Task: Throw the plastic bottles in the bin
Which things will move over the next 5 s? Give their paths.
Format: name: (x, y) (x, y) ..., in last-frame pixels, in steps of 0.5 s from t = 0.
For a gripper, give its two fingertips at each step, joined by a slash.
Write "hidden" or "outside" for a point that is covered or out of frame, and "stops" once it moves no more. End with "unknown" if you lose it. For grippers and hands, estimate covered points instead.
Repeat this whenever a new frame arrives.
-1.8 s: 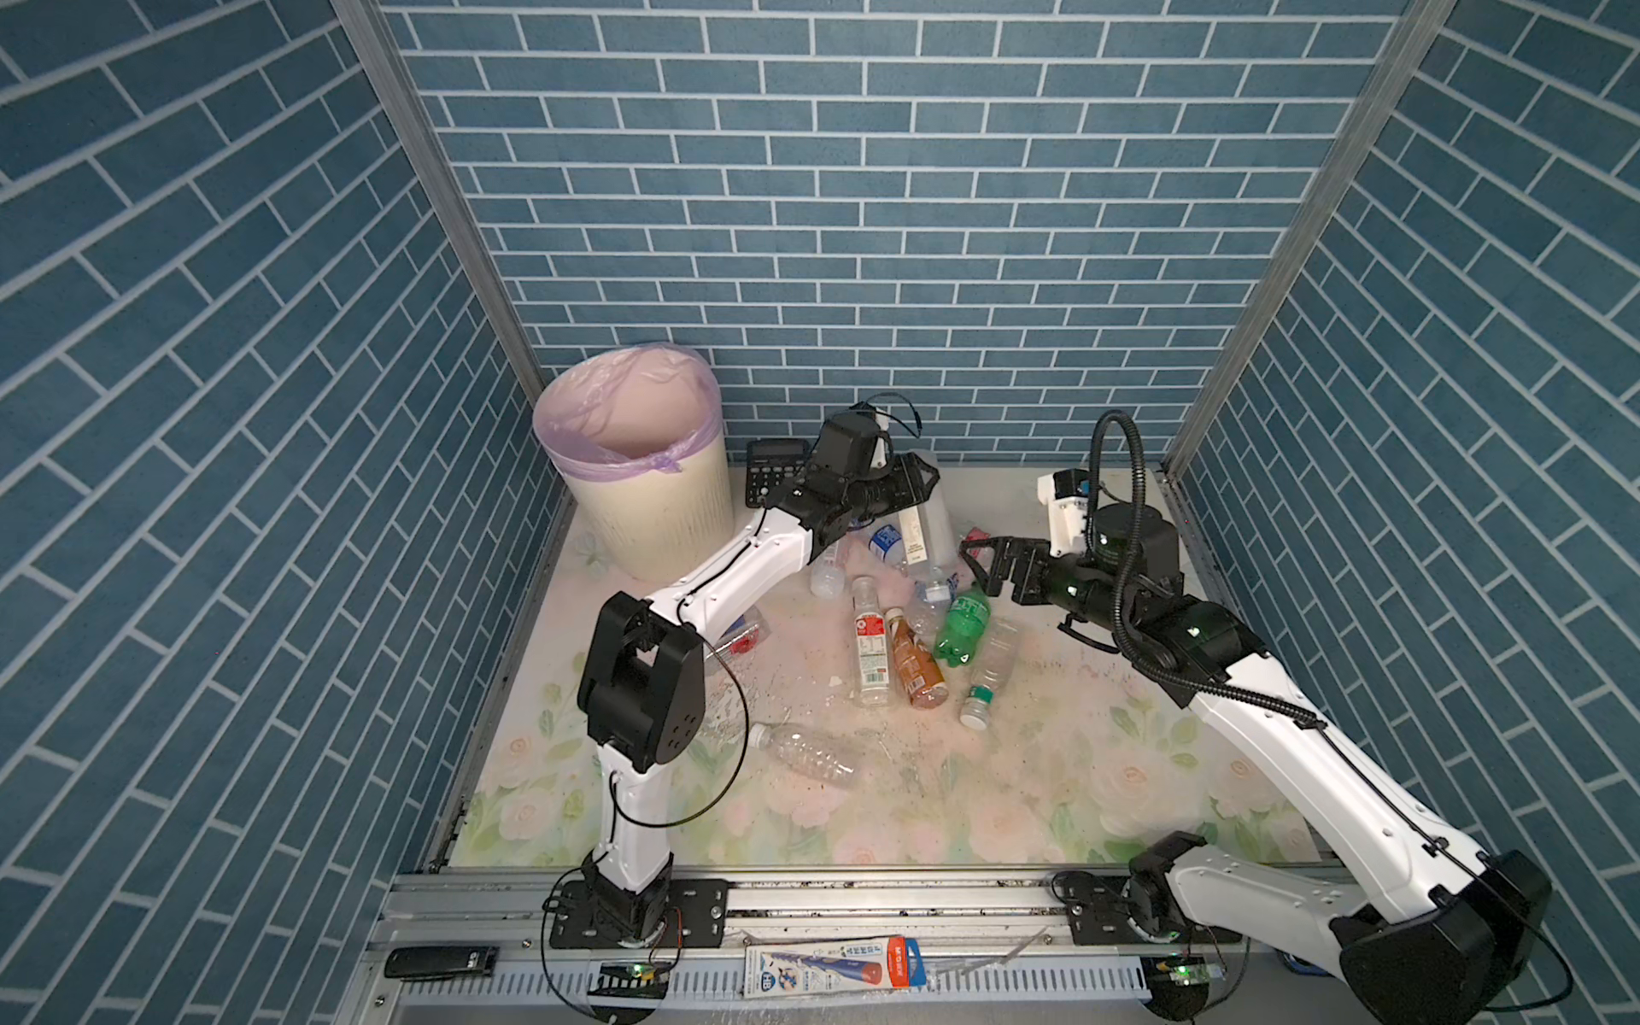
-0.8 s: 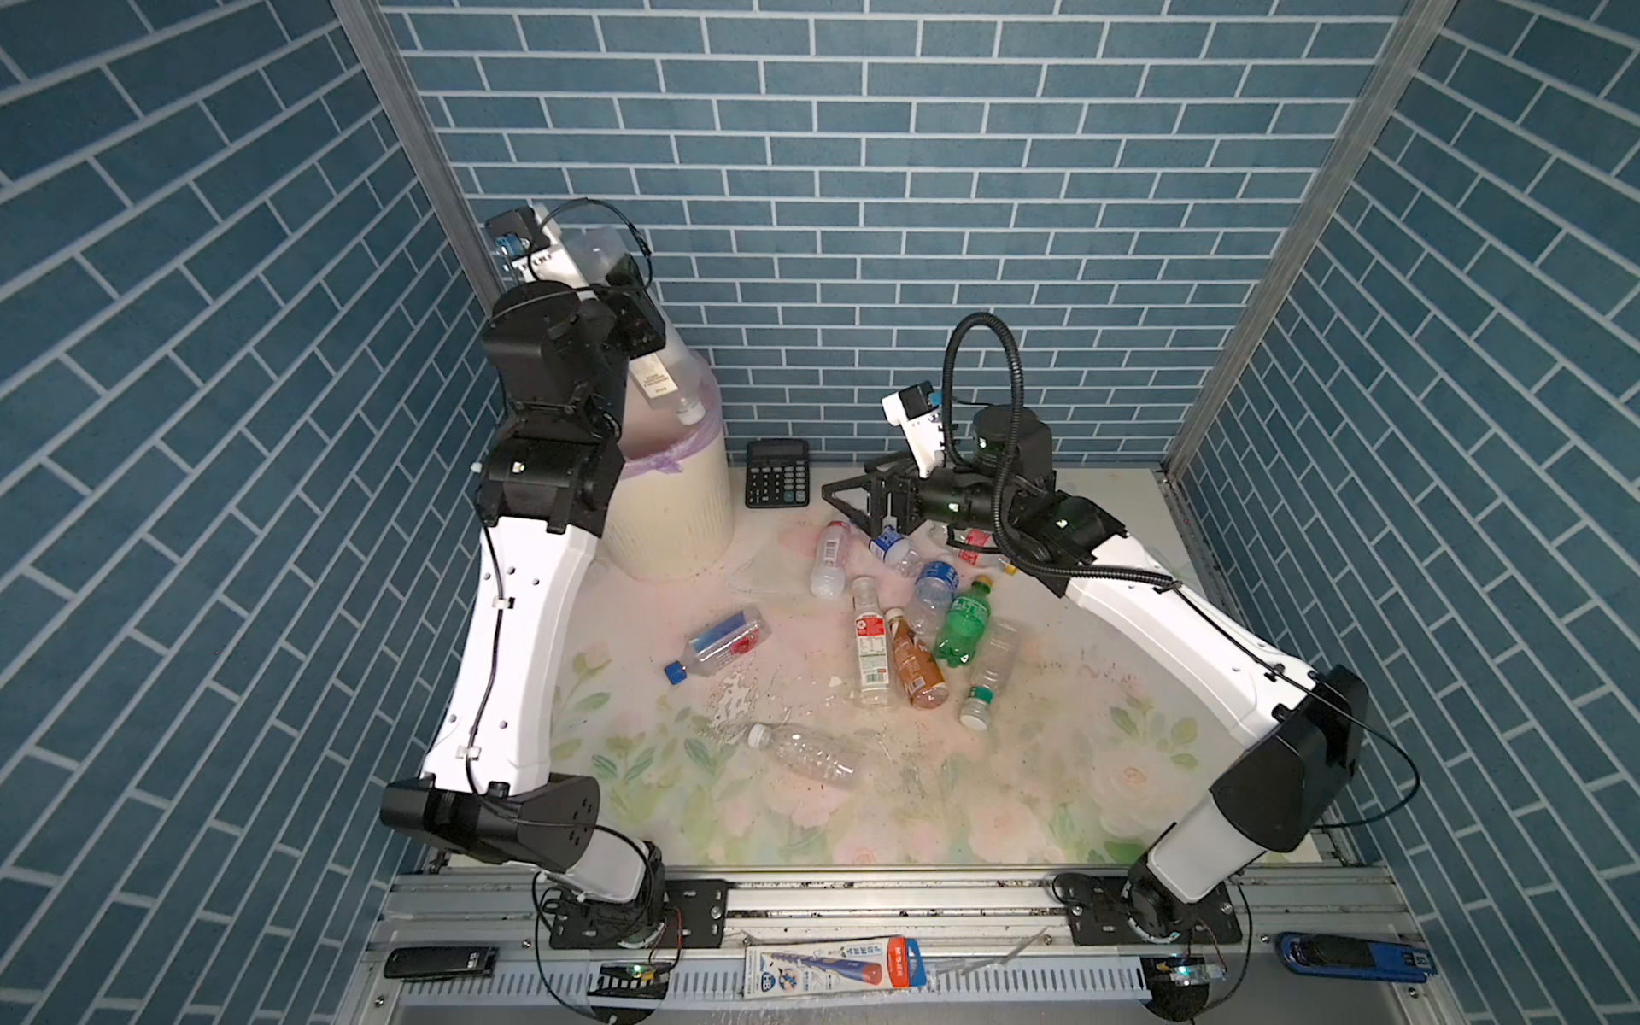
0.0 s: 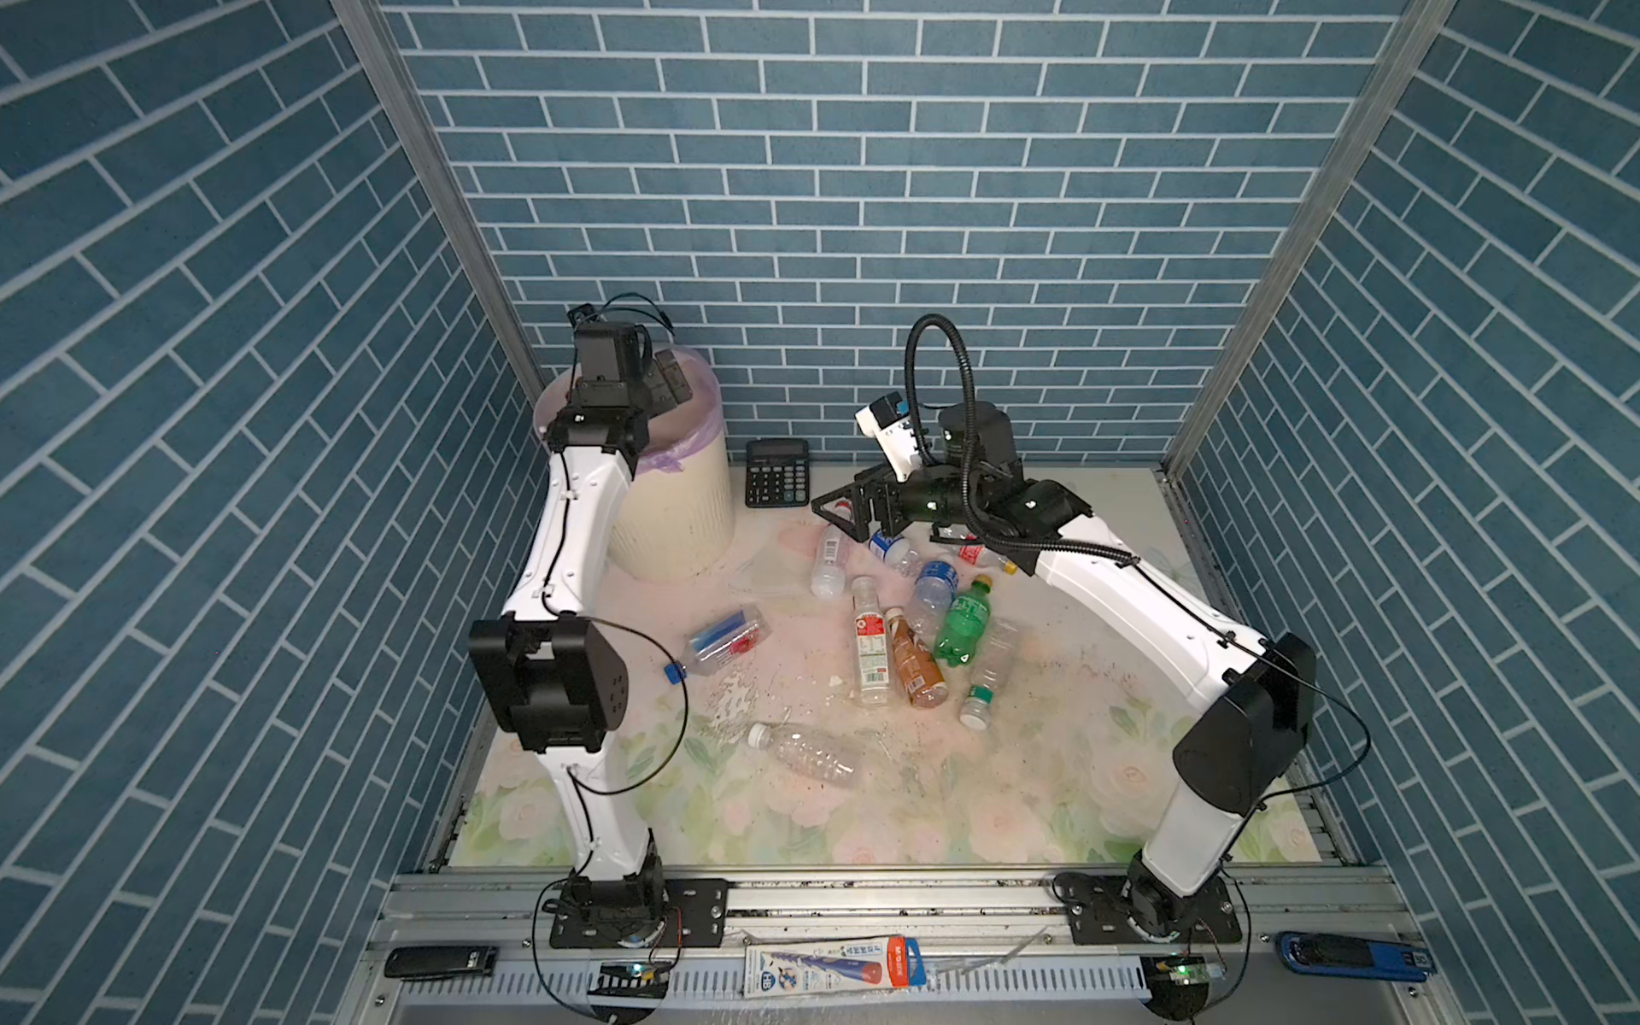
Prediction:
clear bottle with green band: (987, 674) (987, 674) (987, 674) (987, 674) (987, 674) (1004, 674) (982, 615) (978, 577) (1048, 604) (1089, 671) (1088, 671)
green soda bottle: (963, 623) (963, 623) (963, 623) (963, 623) (963, 623) (958, 620) (986, 630) (1015, 640) (1039, 649) (1042, 649) (1024, 643)
robot's left gripper: (605, 393)/(667, 367) (665, 364)/(738, 341) (814, 485)/(883, 486) (857, 564)/(917, 565) (861, 568)/(921, 569) (867, 579)/(925, 579) (876, 552)/(932, 543) (888, 539)/(932, 519) stops
robot's right gripper: (815, 505)/(855, 481) (851, 507)/(901, 491) (951, 584)/(1012, 582) (971, 651)/(1029, 657) (971, 669)/(1020, 674) (990, 666)/(1024, 671) (991, 629)/(1024, 632) (945, 565)/(974, 565) (1050, 604)/(1083, 613) (1074, 669)/(1107, 681) (1073, 667)/(1106, 679)

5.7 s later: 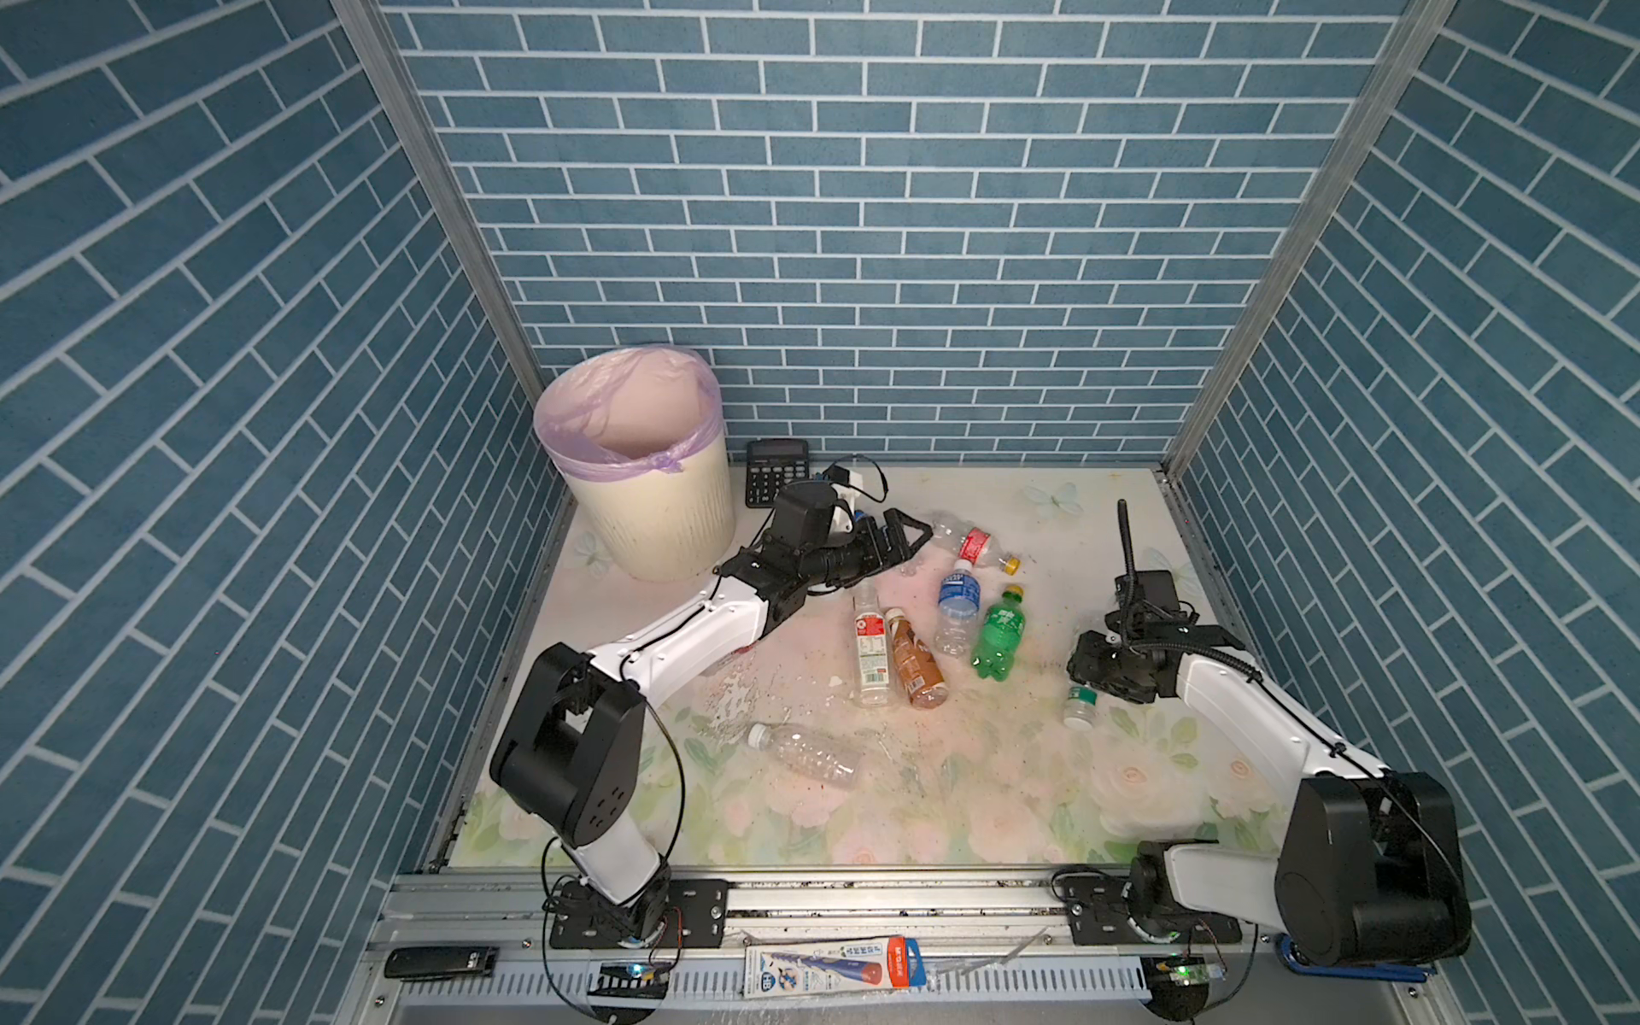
clear bottle with green band: (1086, 671) (1086, 671) (1061, 625) (958, 594) (940, 579) (931, 566) (867, 479) (764, 374) hidden hidden hidden
robot's left gripper: (887, 553)/(930, 531) (886, 553)/(929, 532) (899, 530)/(941, 508) (913, 527)/(950, 508) (918, 532)/(946, 518) (921, 533)/(943, 521) (847, 433)/(875, 422) (688, 297)/(732, 291) (560, 324)/(632, 300) (640, 330)/(718, 318) (732, 504)/(802, 494)
robot's right gripper: (1072, 667)/(1105, 680) (1071, 669)/(1103, 681) (1044, 618)/(1078, 625) (950, 596)/(979, 591) (924, 575)/(952, 569) (919, 574)/(951, 568) (911, 555)/(962, 541) (871, 490)/(920, 472) (863, 504)/(911, 487) (869, 521)/(918, 506) (972, 514)/(1029, 514)

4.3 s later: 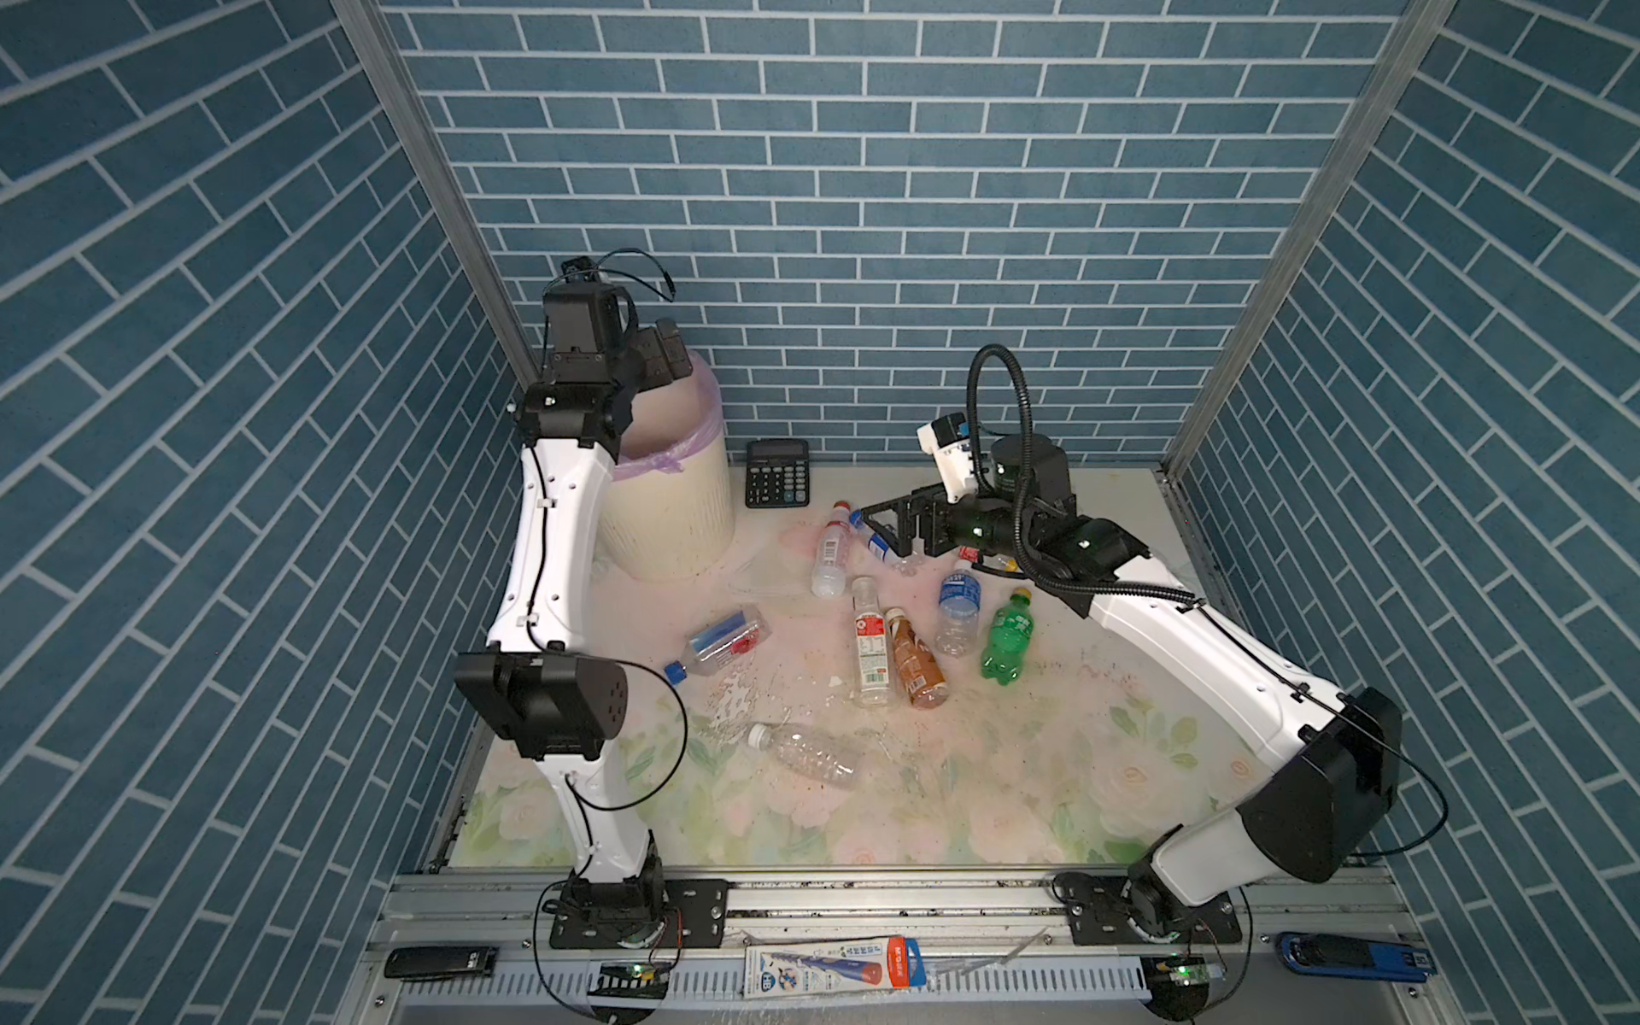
clear ribbed bottle without label: (807, 751) (807, 751) (807, 751) (807, 751) (807, 751) (809, 752) (808, 733) (762, 613) (686, 436) (610, 258) hidden
robot's left gripper: (604, 356)/(674, 336) (727, 415)/(801, 414) (722, 609)/(782, 570) (749, 720)/(790, 658) (776, 765)/(814, 703) (790, 766)/(821, 717) (794, 753)/(814, 724) (770, 654)/(790, 624) (726, 495)/(749, 466) (626, 274)/(664, 250) (589, 340)/(650, 313)
robot's right gripper: (864, 513)/(911, 496) (921, 513)/(974, 503) (988, 538)/(1047, 540) (974, 589)/(1035, 583) (970, 592)/(1031, 587) (969, 597)/(1029, 591) (965, 594)/(1024, 588) (950, 592)/(998, 573) (891, 589)/(932, 559) (854, 521)/(898, 494) (844, 526)/(889, 500)

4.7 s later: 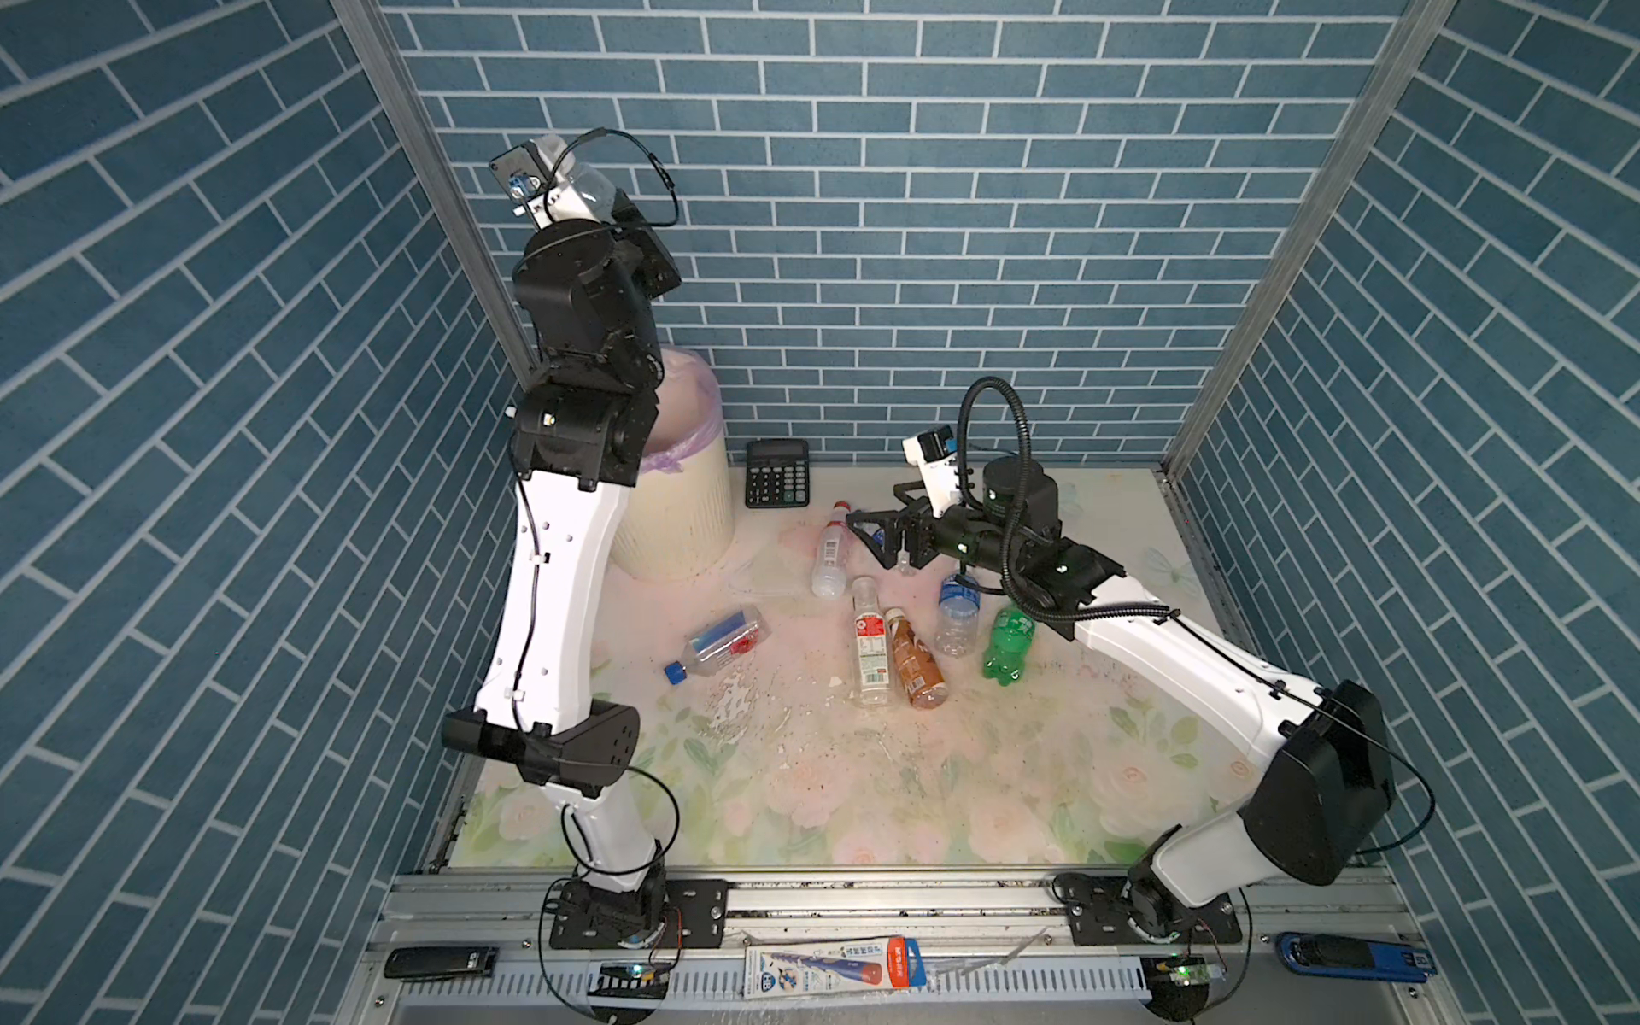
square bottle with blue cap: (717, 643) (717, 643) (717, 643) (717, 643) (717, 643) (719, 645) (724, 652) (731, 660) (749, 658) (766, 608) (780, 470)
robot's left gripper: (578, 222)/(625, 198) (597, 365)/(664, 338) (641, 328)/(719, 305) (736, 436)/(807, 439) (713, 584)/(778, 602) (701, 608)/(761, 628) (710, 629)/(763, 648) (730, 641)/(764, 653) (755, 646)/(782, 655) (772, 596)/(800, 603) (778, 428)/(812, 433)
robot's right gripper: (848, 518)/(894, 490) (844, 524)/(889, 498) (842, 509)/(886, 485) (877, 517)/(924, 492) (894, 572)/(939, 547) (894, 590)/(935, 564) (893, 588)/(934, 563) (896, 585)/(938, 561) (898, 586)/(940, 563) (899, 585)/(941, 563) (874, 530)/(915, 505)

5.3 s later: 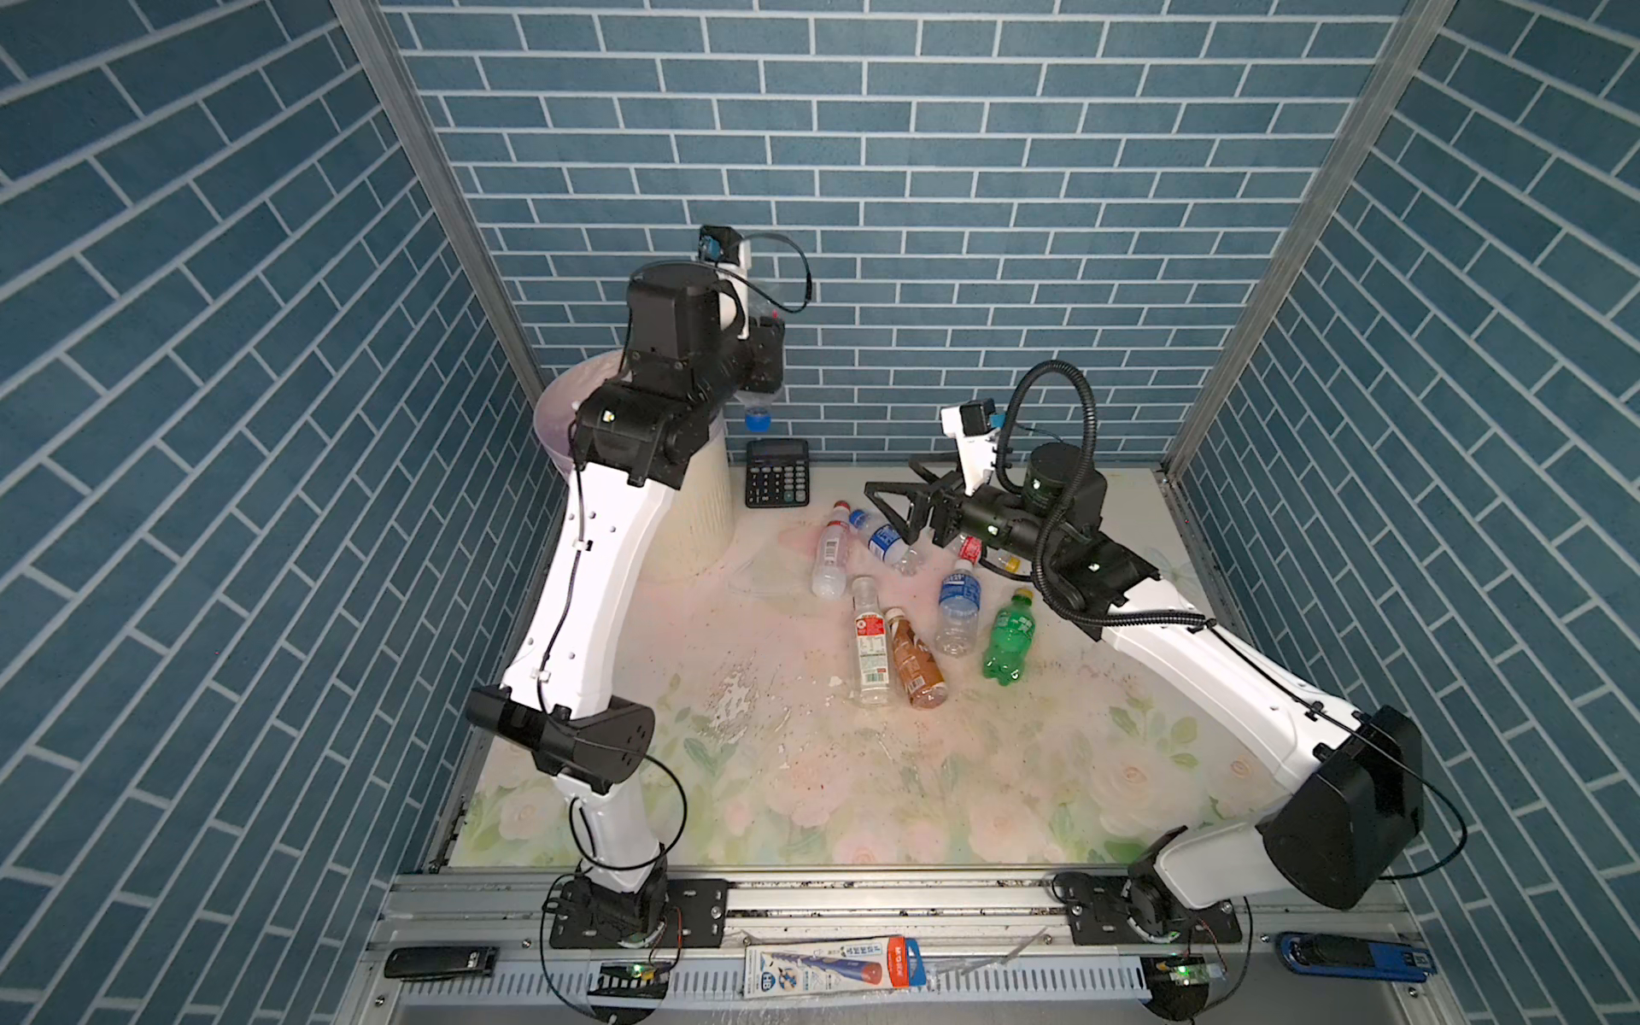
green soda bottle: (1007, 638) (1007, 638) (1007, 638) (1007, 638) (1007, 638) (1007, 638) (1010, 633) (1016, 602) (992, 546) (943, 535) (927, 533)
square bottle with blue cap: (758, 377) (669, 379) hidden hidden hidden hidden hidden hidden hidden hidden hidden
robot's left gripper: (740, 324)/(782, 329) (538, 216)/(587, 209) (599, 342)/(673, 329) (731, 348)/(808, 352) (829, 460)/(895, 467) (864, 509)/(925, 516) (864, 520)/(924, 526) (882, 521)/(935, 515) (916, 514)/(961, 500) (914, 506)/(949, 488) (915, 486)/(930, 477)
robot's right gripper: (867, 487)/(908, 462) (852, 483)/(892, 462) (850, 486)/(888, 467) (899, 479)/(949, 475) (988, 591)/(1050, 601) (986, 647)/(1042, 662) (991, 662)/(1025, 671) (999, 641)/(1034, 649) (966, 583)/(1000, 585) (919, 576)/(951, 571) (909, 577)/(941, 571)

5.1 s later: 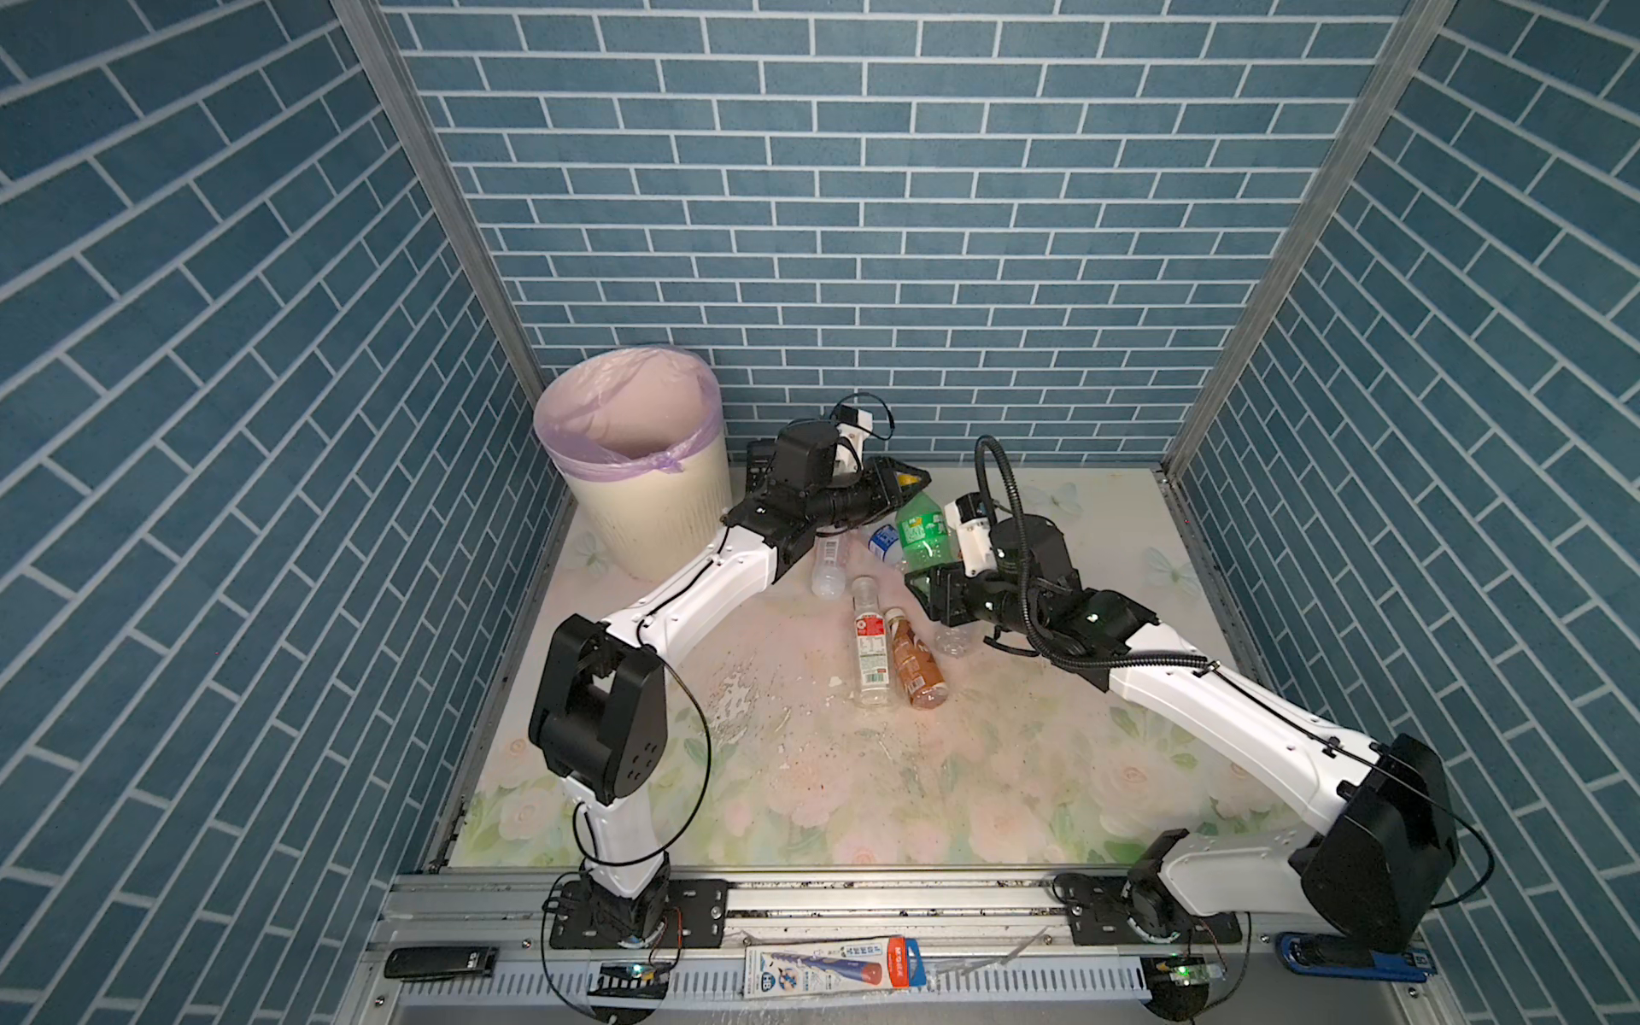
green soda bottle: (925, 533) (897, 528) (803, 430) (672, 326) (628, 333) hidden hidden hidden hidden hidden hidden
robot's left gripper: (916, 486)/(929, 478) (889, 475)/(904, 469) (799, 360)/(822, 358) (634, 204)/(668, 206) (607, 338)/(677, 337) (636, 316)/(716, 324) (806, 391)/(875, 411) (831, 506)/(891, 501) (828, 533)/(886, 522) (830, 536)/(887, 523) (846, 517)/(900, 501)
robot's right gripper: (908, 578)/(940, 572) (895, 571)/(949, 558) (874, 544)/(926, 526) (830, 504)/(880, 480) (823, 514)/(872, 490) (835, 509)/(888, 488) (941, 522)/(999, 524) (949, 591)/(1002, 599) (940, 623)/(983, 631) (941, 632)/(973, 638) (926, 614)/(958, 619)

